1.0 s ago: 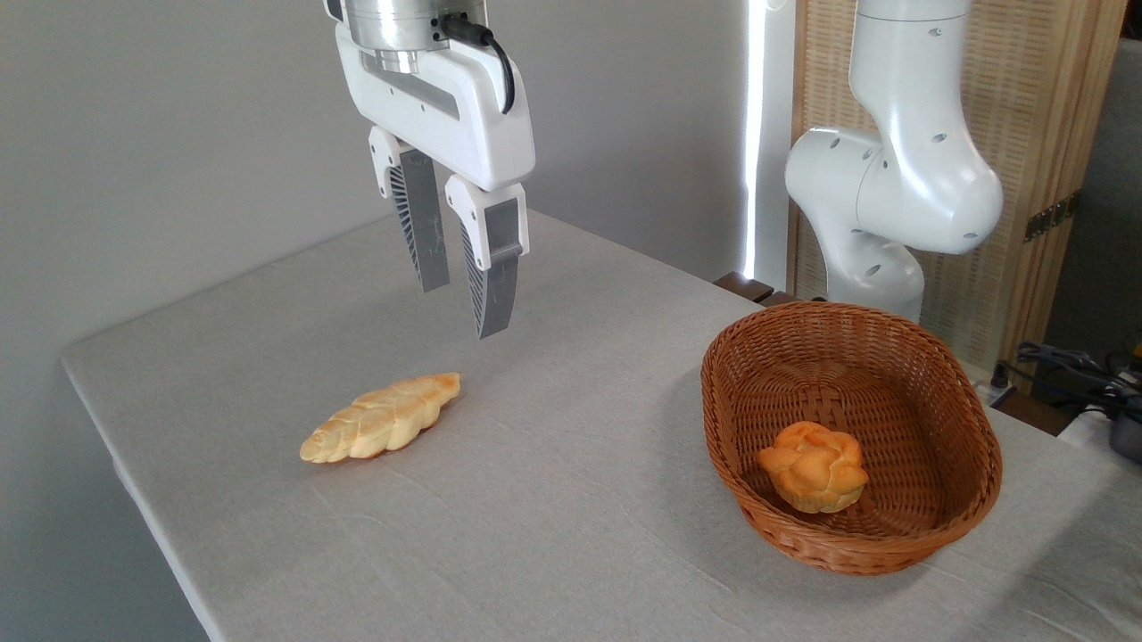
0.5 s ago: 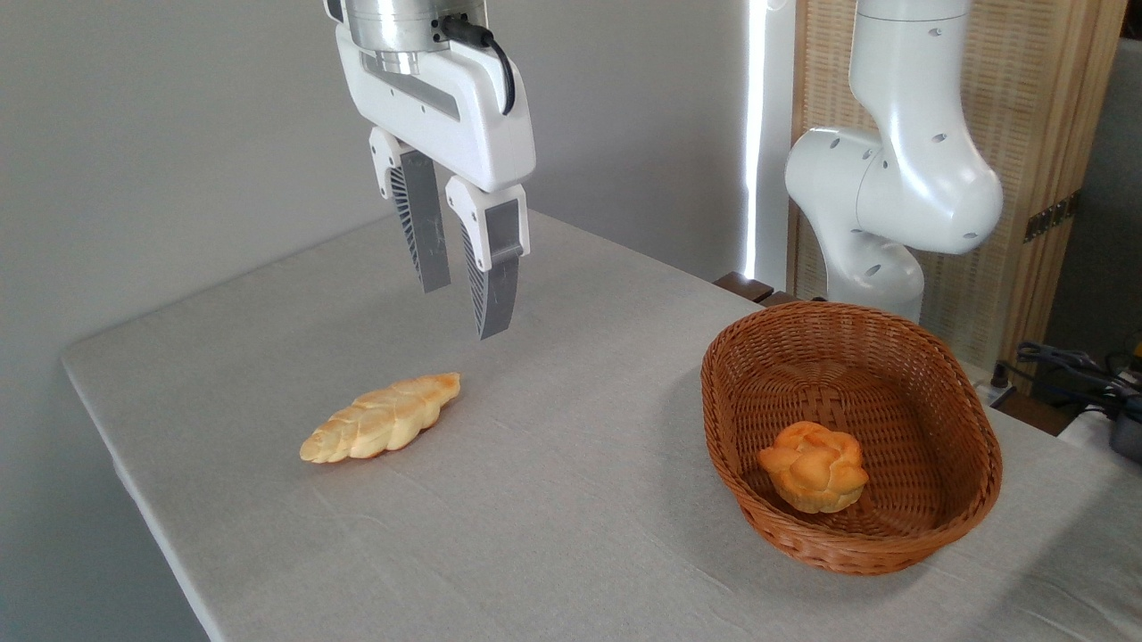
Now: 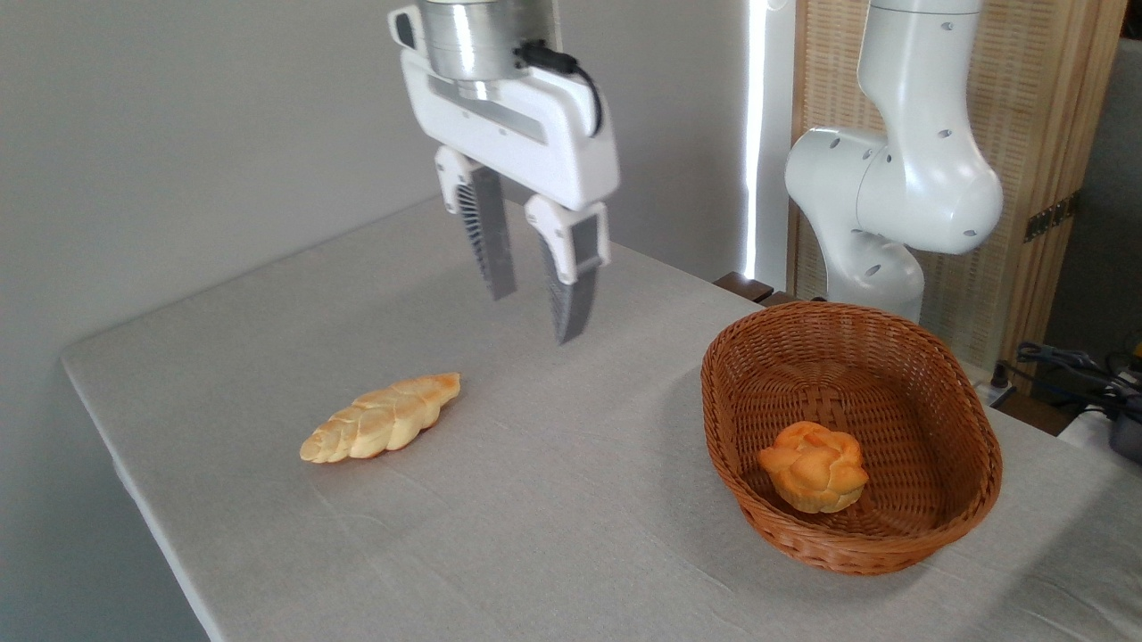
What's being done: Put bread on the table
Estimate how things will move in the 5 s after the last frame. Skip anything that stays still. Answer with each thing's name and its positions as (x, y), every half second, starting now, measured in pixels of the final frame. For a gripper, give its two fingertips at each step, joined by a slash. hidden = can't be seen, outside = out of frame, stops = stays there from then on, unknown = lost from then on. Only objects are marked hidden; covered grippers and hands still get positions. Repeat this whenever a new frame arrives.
round orange bread roll: (816, 467) (816, 467) (816, 467) (813, 466) (811, 465) (808, 464) (646, 426) (523, 423) (484, 452) (444, 481) (455, 487)
robot gripper: (505, 296)/(571, 339) (707, 326)/(776, 385) (774, 401)/(840, 462) (782, 416)/(835, 462) (790, 431)/(830, 463) (798, 446)/(824, 464) (639, 408)/(662, 425) (517, 404)/(538, 421) (474, 431)/(500, 451) (430, 458)/(462, 481) (405, 409)/(459, 447)

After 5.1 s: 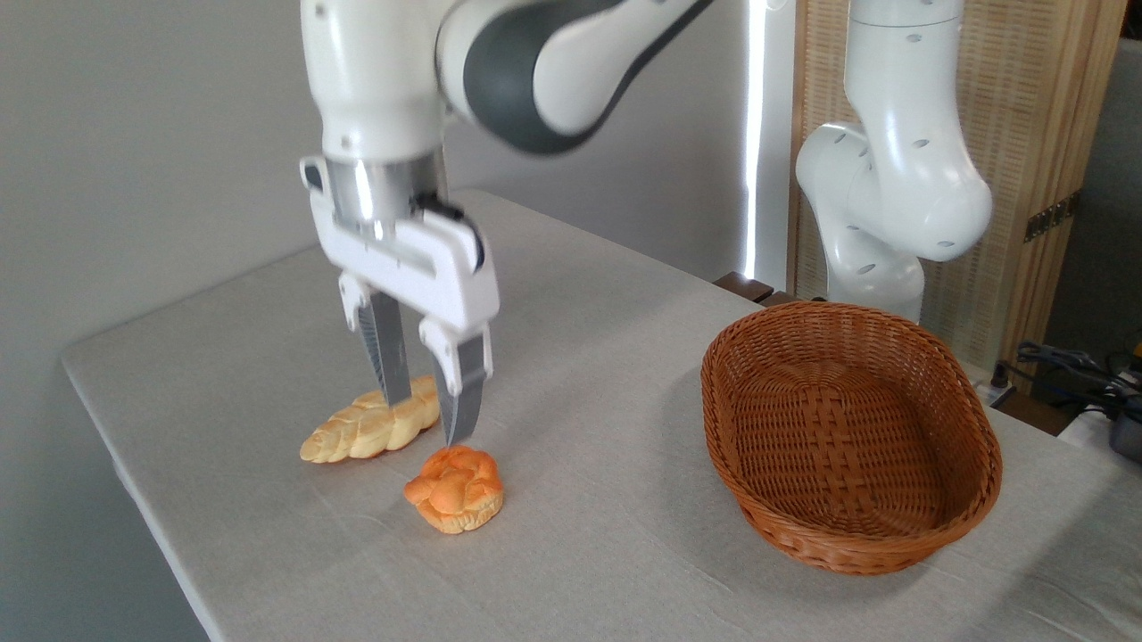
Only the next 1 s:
robot gripper: (400, 399)/(459, 440) (429, 281)/(495, 322) (437, 289)/(501, 328)

